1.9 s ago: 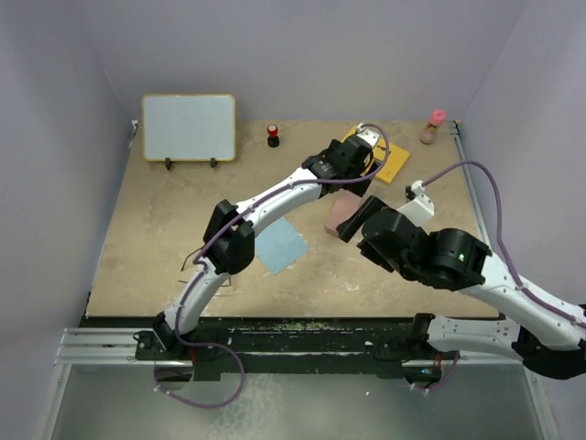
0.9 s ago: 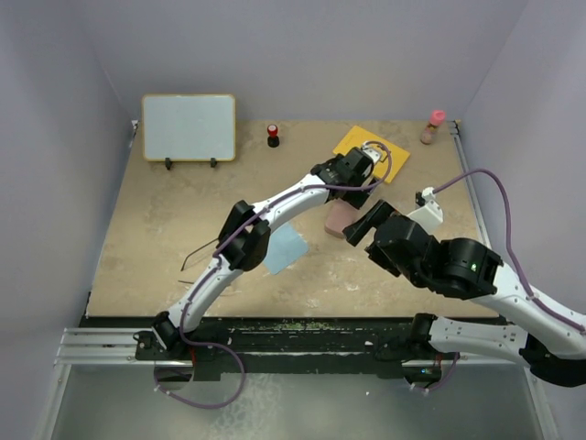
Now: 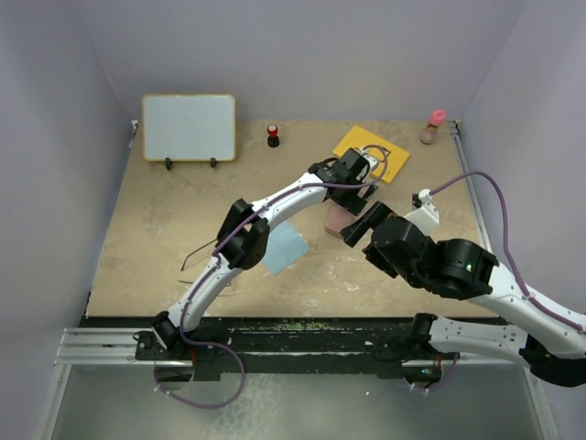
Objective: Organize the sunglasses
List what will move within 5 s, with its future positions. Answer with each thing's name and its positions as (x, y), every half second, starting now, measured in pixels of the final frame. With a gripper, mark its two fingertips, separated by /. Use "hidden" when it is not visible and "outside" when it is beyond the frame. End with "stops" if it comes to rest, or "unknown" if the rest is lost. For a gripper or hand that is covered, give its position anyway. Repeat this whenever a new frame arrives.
pink glasses case: (345, 212) (345, 212) (320, 190) (293, 166) (266, 142) (239, 118) (227, 109) (222, 107) (224, 110) (229, 110) (234, 111)
robot's left gripper: (335, 196)/(358, 211) (335, 196)/(356, 210) (338, 199)/(353, 209) (306, 181)/(322, 182) (292, 137)/(298, 128) (239, 114)/(238, 103) (220, 98)/(216, 89) (221, 100)/(217, 91) (222, 104)/(219, 95) (229, 105)/(226, 95) (236, 107)/(232, 97)
robot's right gripper: (343, 230)/(370, 250) (343, 231)/(370, 251) (342, 232)/(369, 252) (335, 216)/(364, 229) (253, 181)/(284, 178) (286, 119)/(302, 117) (243, 115)/(256, 117) (241, 110)/(243, 110) (236, 99)/(237, 101) (238, 101)/(241, 104) (236, 104)/(240, 108)

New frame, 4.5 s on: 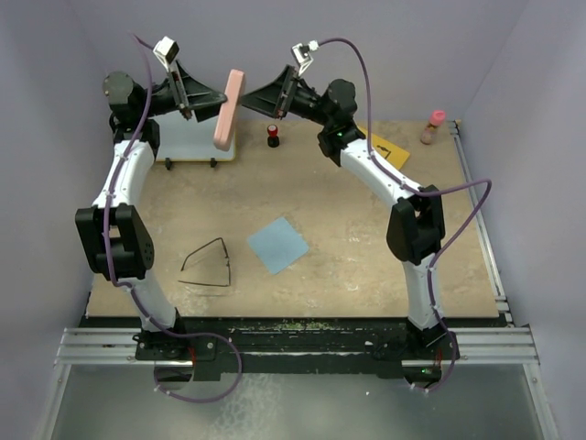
pink glasses case: (229, 110) (234, 111) (235, 110) (238, 118) (241, 136) (245, 126) (250, 120) (251, 118) (252, 117) (253, 114) (255, 111)
robot's left gripper: (229, 105)/(225, 95) (236, 107)/(232, 97) (235, 105)/(231, 96) (234, 111)/(229, 99) (224, 101)/(224, 101) (224, 114)/(226, 107) (238, 132)/(241, 124) (240, 125)/(242, 118) (239, 132)/(241, 122) (250, 135)/(249, 124) (251, 139)/(253, 128)
robot's right gripper: (238, 101)/(241, 104) (236, 104)/(240, 108) (238, 104)/(239, 107) (241, 109)/(240, 113) (245, 131)/(242, 134) (249, 123)/(248, 127) (250, 112)/(248, 116) (251, 117)/(249, 122) (254, 106)/(250, 114) stops

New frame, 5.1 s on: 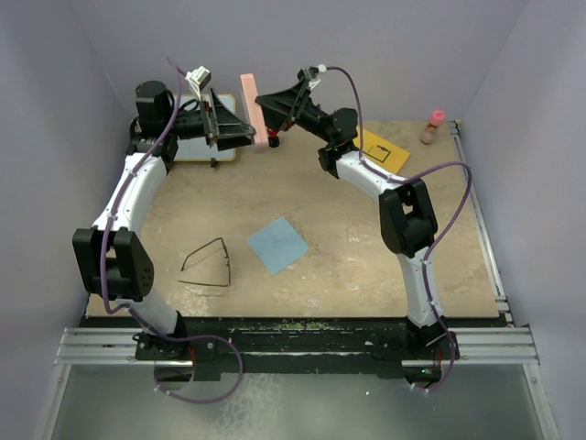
pink glasses case: (254, 112) (249, 116) (247, 117) (249, 120) (247, 121) (241, 117) (234, 108) (233, 111) stops
robot's left gripper: (251, 139)/(253, 128) (251, 134)/(253, 123) (251, 132)/(253, 123) (250, 134)/(251, 124) (246, 135)/(243, 123) (239, 131)/(235, 118) (232, 121)/(231, 111) (230, 123)/(230, 113) (230, 122)/(229, 112) (231, 127)/(231, 116) (231, 128)/(231, 118)
robot's right gripper: (254, 102)/(248, 111) (249, 107)/(243, 116) (248, 106)/(242, 116) (251, 110)/(243, 119) (253, 114)/(244, 124) (254, 125)/(245, 133) (248, 135)/(243, 147) (244, 117)/(242, 123) (240, 116)/(239, 123) (241, 109)/(239, 113) (240, 105)/(236, 111)

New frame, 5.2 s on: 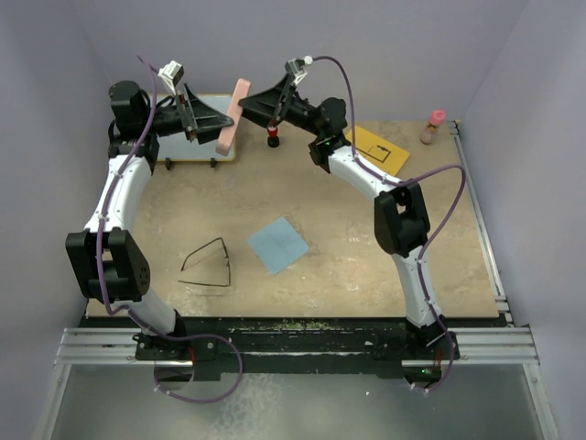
pink glasses case: (233, 116) (232, 118) (227, 116) (224, 126) (224, 132) (211, 127) (218, 130) (249, 152) (271, 158) (290, 148) (303, 113)
robot's left gripper: (231, 129)/(232, 119) (231, 129)/(232, 119) (218, 122)/(211, 108) (219, 134)/(208, 117) (217, 139)/(206, 122) (200, 132)/(188, 116) (205, 130)/(196, 112) (234, 136)/(236, 126) (262, 147)/(260, 137) (287, 153)/(284, 149) (292, 111)/(285, 120)
robot's right gripper: (238, 103)/(235, 111) (234, 106)/(233, 113) (237, 111)/(231, 116) (240, 124)/(231, 127) (242, 132)/(232, 135) (234, 146)/(234, 146) (257, 170)/(257, 170) (305, 113)/(309, 115) (326, 162)/(343, 162) (329, 172)/(348, 171) (327, 168)/(345, 168)

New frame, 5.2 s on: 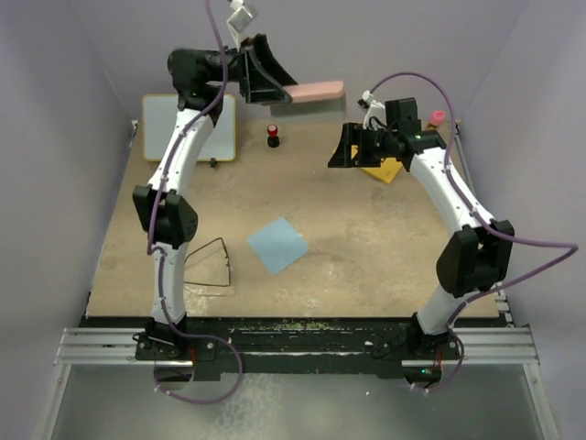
pink glasses case: (309, 100) (302, 121) (291, 185) (310, 194) (313, 196) (313, 196) (317, 205) (322, 209) (326, 211) (324, 202) (321, 186)
robot's left gripper: (297, 85)/(290, 95) (282, 106)/(295, 107) (287, 172)/(301, 169) (305, 183)/(314, 179) (308, 183)/(318, 178) (308, 182)/(318, 179) (316, 188)/(325, 189) (316, 193)/(324, 197) (323, 195)/(324, 196) (320, 194)/(320, 194) (320, 163)/(320, 163)
robot's right gripper: (330, 164)/(348, 164) (349, 154)/(369, 156) (352, 165)/(373, 168) (354, 176)/(375, 180) (353, 181)/(373, 185) (351, 185)/(371, 188) (350, 185)/(370, 189) (350, 188)/(370, 192) stops

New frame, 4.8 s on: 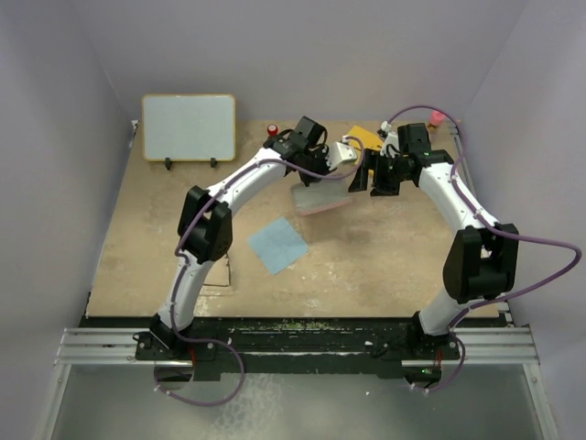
pink glasses case: (322, 195) (320, 183) (318, 183) stops
robot's left gripper: (320, 181)/(320, 181) (317, 151)/(317, 151) (312, 162)/(312, 163) (310, 162)/(311, 171) (310, 156)/(314, 166) (239, 144)/(252, 151) (192, 169)/(213, 172) (175, 171)/(196, 171) (160, 169)/(181, 168) (153, 171)/(174, 169) (147, 172)/(169, 170)
robot's right gripper: (350, 189)/(370, 193) (351, 188)/(371, 193) (350, 195)/(369, 201) (350, 198)/(369, 203) (349, 199)/(362, 203) (340, 196)/(340, 196) (280, 233)/(295, 232) (257, 245)/(257, 245) (236, 276)/(236, 276) (235, 288)/(235, 288) (214, 277)/(214, 277)

